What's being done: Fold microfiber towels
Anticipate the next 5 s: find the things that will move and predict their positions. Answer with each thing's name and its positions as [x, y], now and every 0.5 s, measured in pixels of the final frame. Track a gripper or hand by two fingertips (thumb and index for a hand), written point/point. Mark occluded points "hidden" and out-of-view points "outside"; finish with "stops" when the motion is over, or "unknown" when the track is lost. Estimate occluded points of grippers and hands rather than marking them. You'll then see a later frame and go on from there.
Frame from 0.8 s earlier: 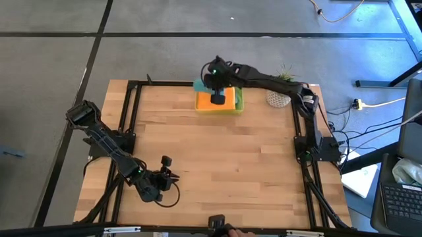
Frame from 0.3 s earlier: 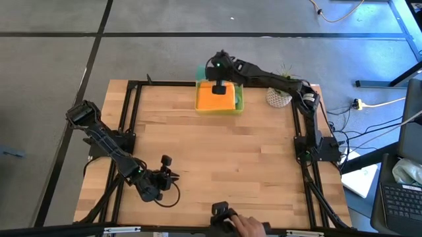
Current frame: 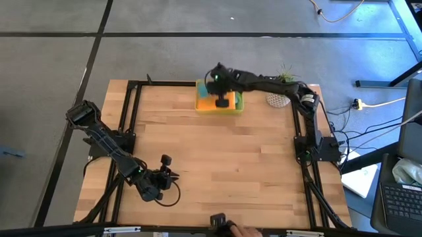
teal microfiber towel: [210, 89] [210, 96] [210, 105] [211, 105] [214, 99] stops
human hand: [233, 236]/[231, 226] outside outside [227, 236]/[226, 224] [233, 233]/[232, 216] outside outside outside outside outside outside
robot's left gripper: [179, 176]/[178, 178] [179, 176]/[178, 178] [178, 177]/[178, 179] [178, 177]/[178, 179] [179, 176]/[178, 178] [178, 171]/[178, 173] [174, 157]/[174, 157] [177, 139]/[177, 139] [171, 131]/[171, 131] [165, 129]/[165, 129] [167, 122]/[167, 122]
robot's right gripper: [213, 88]/[213, 88] [214, 111]/[214, 108] [209, 110]/[208, 101] [207, 105]/[207, 98] [212, 98]/[214, 92] [211, 101]/[213, 95] [225, 120]/[226, 116] [242, 133]/[242, 132] [253, 138]/[253, 137] [256, 135]/[256, 134] [263, 131]/[263, 130]

